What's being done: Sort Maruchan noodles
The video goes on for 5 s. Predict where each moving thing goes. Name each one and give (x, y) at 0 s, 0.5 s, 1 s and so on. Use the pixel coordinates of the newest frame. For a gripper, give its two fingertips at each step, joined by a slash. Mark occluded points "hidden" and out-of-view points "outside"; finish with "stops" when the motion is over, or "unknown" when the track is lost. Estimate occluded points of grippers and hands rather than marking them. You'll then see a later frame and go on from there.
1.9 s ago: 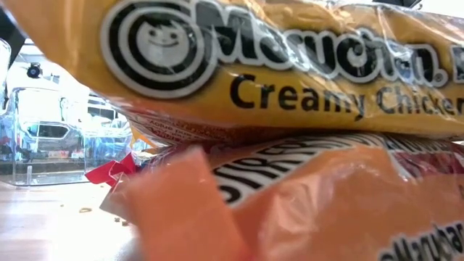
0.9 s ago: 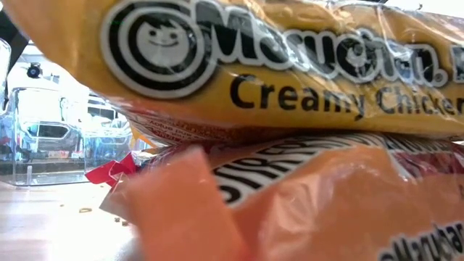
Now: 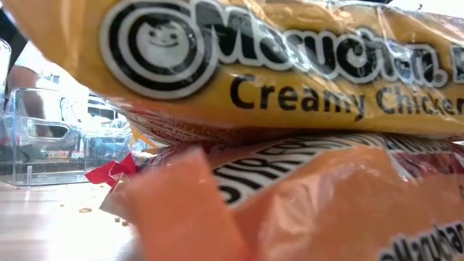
left gripper: outside outside outside outside outside (132, 130)/(158, 117) (137, 138)/(162, 127) (138, 141)/(163, 129) (137, 138)/(163, 126) outside outside

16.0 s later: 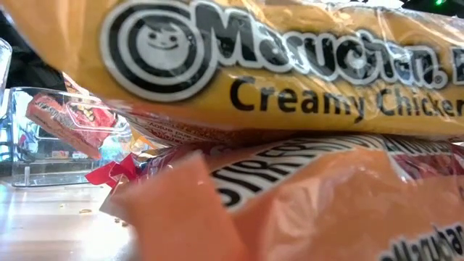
red spicy chicken noodle packet: (74, 119) (66, 134) (61, 142) (55, 144) (51, 145) stops
left gripper: (71, 109)/(94, 98) (63, 119)/(80, 116) (59, 123)/(74, 124) (68, 113)/(92, 111) (84, 97)/(120, 91) outside outside outside outside outside outside

